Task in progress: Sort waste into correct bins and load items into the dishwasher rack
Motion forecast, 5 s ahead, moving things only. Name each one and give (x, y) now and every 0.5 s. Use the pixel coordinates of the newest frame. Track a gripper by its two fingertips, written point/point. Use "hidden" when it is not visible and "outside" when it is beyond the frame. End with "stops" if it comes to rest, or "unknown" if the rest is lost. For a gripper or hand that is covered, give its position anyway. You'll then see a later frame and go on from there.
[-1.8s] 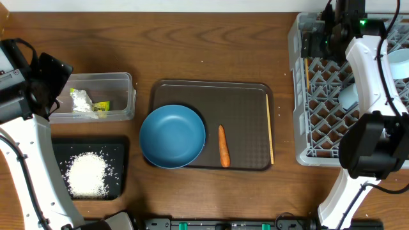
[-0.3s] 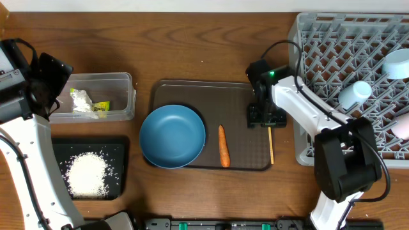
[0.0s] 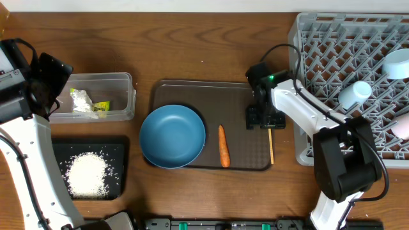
wooden chopstick: (269, 129) (256, 129) (254, 128) (257, 129) (258, 114) (306, 56) (324, 41) hidden hidden hidden hidden
robot's right gripper: (251, 128)/(271, 127) (251, 131)/(267, 131) (254, 129)/(262, 130) (255, 130)/(257, 130) (256, 115)/(256, 115) (306, 52)/(306, 52) (325, 45)/(325, 45) (308, 54)/(328, 56) (295, 40)/(321, 45) (233, 92)/(263, 91) (255, 64)/(287, 68)

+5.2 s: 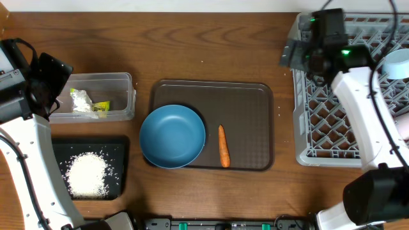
orange carrot: (224, 146) (224, 146) (224, 146) (224, 146) (224, 146) (224, 146) (224, 146) (224, 146) (232, 146) (224, 143) (176, 125)
robot's left gripper: (42, 99)/(60, 66) (60, 112)/(77, 81) (139, 120)/(167, 105) (182, 122)/(216, 121) (216, 134)/(248, 133) (216, 142)/(246, 140) (219, 142)/(248, 139) (221, 147)/(246, 145) (229, 149)/(239, 148) (223, 146)/(230, 146) (174, 112)/(182, 109)
robot's right gripper: (285, 54)/(317, 63) (303, 53)/(335, 65) stops

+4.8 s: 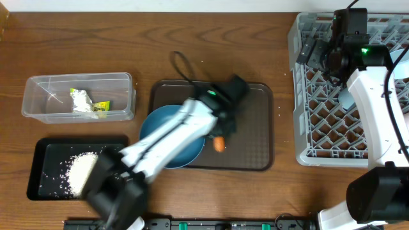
orange carrot: (217, 132) (115, 115) (68, 156) (71, 162) (73, 167) (76, 173) stops
dark blue bowl: (173, 136) (173, 136) (173, 136) (173, 136) (173, 136) (173, 136) (173, 136) (173, 136) (173, 136) (173, 135) (181, 133)
robot's left gripper: (213, 128)/(220, 127) (108, 116)/(115, 110) (67, 161)/(70, 153) (71, 173)/(76, 162) (58, 166)/(67, 144) (49, 166)/(61, 131) stops
robot's right gripper: (303, 53)/(335, 65) (303, 53)/(335, 65) (303, 53)/(335, 65) (303, 53)/(335, 65) (303, 53)/(335, 65) (297, 54)/(327, 67) (217, 87)/(245, 86) (159, 163)/(179, 139) (161, 176)/(171, 159) (165, 169)/(170, 160) (167, 162)/(167, 162)

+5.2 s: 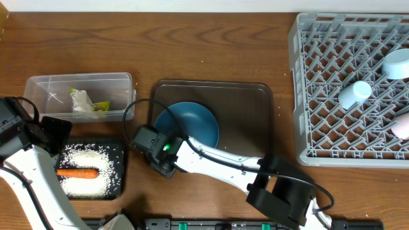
dark blue bowl: (186, 132) (238, 86) (305, 40) (333, 23) (328, 23) (329, 32) (333, 60) stops
robot's right gripper: (168, 160)/(168, 160) (191, 106)/(191, 106) (304, 24)/(304, 24) (312, 12)/(312, 12) (322, 18)/(322, 18) (350, 22)/(352, 26) (373, 29)/(377, 46) (382, 38)/(407, 58) (294, 87)/(321, 97) (274, 120)/(300, 131) (263, 115)/(290, 115)

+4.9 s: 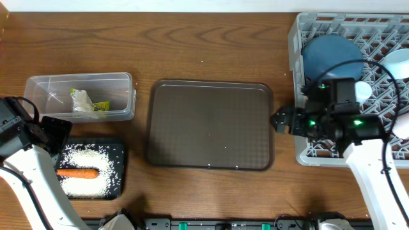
robot's left gripper: (50, 165)/(62, 131) (50, 165)/(62, 131) (50, 165)/(62, 131) (50, 165)/(62, 131) (50, 165)/(62, 131) (50, 165)/(62, 131) (51, 166)/(63, 132) (60, 172)/(71, 138) (90, 109)/(115, 90) (111, 121)/(139, 114) (116, 128)/(145, 124)
robot's right gripper: (270, 118)/(298, 122) (258, 129)/(285, 116) (279, 139)/(309, 129) (295, 133)/(329, 128) (298, 132)/(334, 128) stops

